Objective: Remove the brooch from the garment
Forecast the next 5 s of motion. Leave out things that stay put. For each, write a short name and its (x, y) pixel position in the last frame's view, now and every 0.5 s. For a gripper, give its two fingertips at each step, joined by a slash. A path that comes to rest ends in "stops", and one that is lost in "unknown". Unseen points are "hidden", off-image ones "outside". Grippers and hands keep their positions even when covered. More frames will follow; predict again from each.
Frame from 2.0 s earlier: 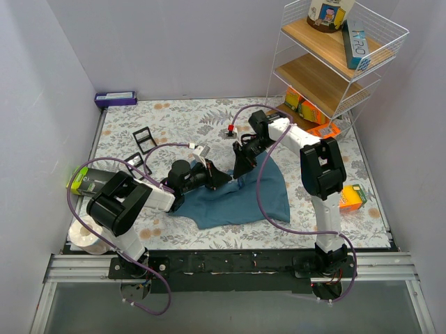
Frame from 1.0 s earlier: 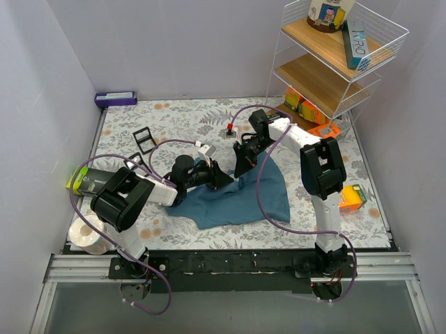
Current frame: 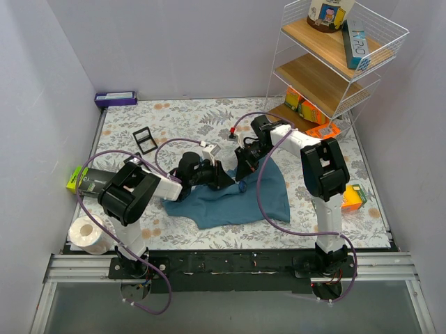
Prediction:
round blue and silver brooch: (237, 182) (228, 180) (227, 173) (226, 165) (226, 156) (228, 147) (231, 138) (230, 139) (228, 141) (227, 144) (227, 145)
round dark blue brooch: (242, 186) (238, 183) (237, 178) (236, 172) (235, 166) (235, 167) stops
robot's left gripper: (233, 180)/(235, 181) (224, 171)/(232, 175) (216, 180)/(224, 184) (215, 179)/(225, 184) (222, 170)/(229, 173) (224, 174)/(228, 176) (211, 154)/(220, 164) (213, 135)/(221, 146) (218, 139)/(224, 149) (224, 140)/(226, 146) (225, 141)/(227, 146)
robot's right gripper: (235, 180)/(235, 180) (230, 178)/(230, 178) (229, 169)/(229, 169) (230, 155)/(230, 155) (230, 156)/(230, 156) (230, 145)/(230, 145) (238, 132)/(238, 132) (234, 137)/(234, 137) (231, 139)/(231, 139) (229, 142)/(229, 142) (229, 143)/(229, 143)

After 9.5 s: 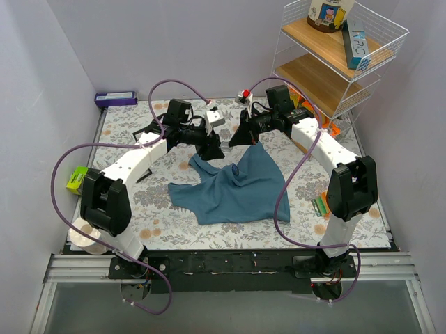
robot's left gripper: (221, 146)/(225, 156) (221, 139)/(225, 148) (224, 140)/(226, 145) (227, 144)/(227, 145) (200, 157)/(201, 159) (150, 168)/(151, 170) (145, 162)/(145, 163) (141, 162)/(142, 163) (140, 163)/(141, 164) (139, 164)/(140, 165) (138, 167)/(139, 168)
robot's right gripper: (229, 143)/(229, 143) (229, 144)/(229, 144) (228, 145)/(228, 145) (228, 144)/(228, 144) (243, 142)/(254, 129) (252, 159)/(265, 146) stops

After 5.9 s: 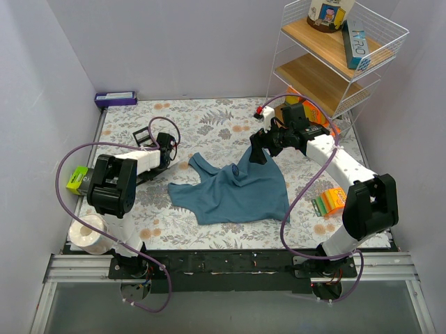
robot's left gripper: (138, 173)/(140, 177) (140, 174)/(143, 179) (140, 175)/(144, 180) (143, 176)/(147, 182) (189, 154)/(198, 164) (200, 165)/(207, 169) (178, 168)/(186, 171) (188, 156)/(196, 162) (186, 205)/(191, 211) (176, 211)/(182, 217) (192, 180)/(199, 187)
robot's right gripper: (250, 160)/(263, 148) (250, 160)/(263, 148) (250, 160)/(263, 148) (250, 160)/(263, 148) (253, 165)/(264, 150) (263, 178)/(270, 165) (274, 192)/(282, 181) (273, 179)/(282, 167) (265, 168)/(272, 159) (269, 152)/(279, 144) (241, 154)/(245, 143)

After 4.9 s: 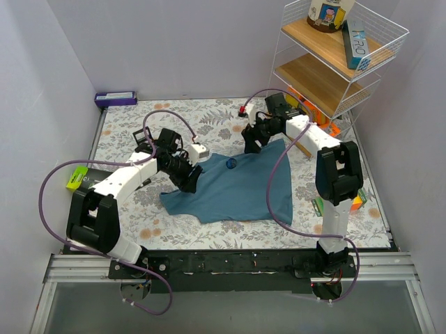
round dark blue brooch: (231, 164) (231, 164) (231, 164) (231, 164) (230, 166) (233, 173) hidden hidden hidden hidden hidden
robot's left gripper: (189, 184)/(196, 192) (195, 176)/(203, 181) (193, 178)/(201, 183) (193, 178)/(201, 183) (194, 177)/(202, 183) (209, 172)/(214, 185) (224, 174)/(226, 187) (230, 179)/(231, 188) (234, 177)/(234, 182) (234, 178)/(234, 180) (232, 170)/(232, 172)
robot's right gripper: (245, 152)/(251, 141) (235, 159)/(237, 149) (233, 164)/(234, 154) (232, 162)/(232, 159) (231, 164)/(231, 164) (232, 171)/(232, 171) (234, 176)/(234, 176) (234, 175)/(234, 175) (234, 176)/(234, 176) (233, 174)/(235, 178) (241, 150)/(248, 154)

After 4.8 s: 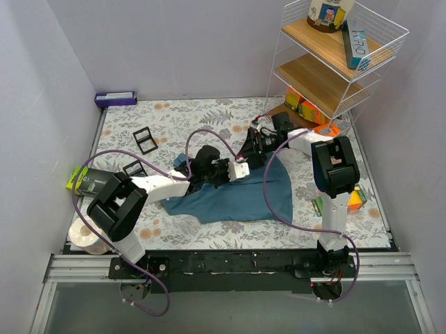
round dark blue brooch: hidden (238, 166) (232, 166) (228, 166) (230, 166) (231, 167) (234, 170) (237, 170) stops
robot's left gripper: (233, 175)/(233, 177) (236, 165)/(237, 167) (227, 163)/(228, 164) (225, 165)/(226, 166) (226, 165)/(227, 166) (231, 166)/(232, 167) (232, 170)/(233, 170) (235, 168)/(236, 169) (236, 168)/(236, 169) (235, 168)/(236, 169) (232, 165)/(237, 170)
robot's right gripper: (236, 158)/(242, 166) (249, 148)/(257, 139) (244, 172)/(248, 160) (237, 175)/(241, 164) (232, 179)/(232, 179) (229, 178)/(229, 178) (237, 147)/(238, 140) (243, 163)/(243, 157) (240, 165)/(239, 162) (238, 167)/(238, 165) (238, 169)/(238, 169)

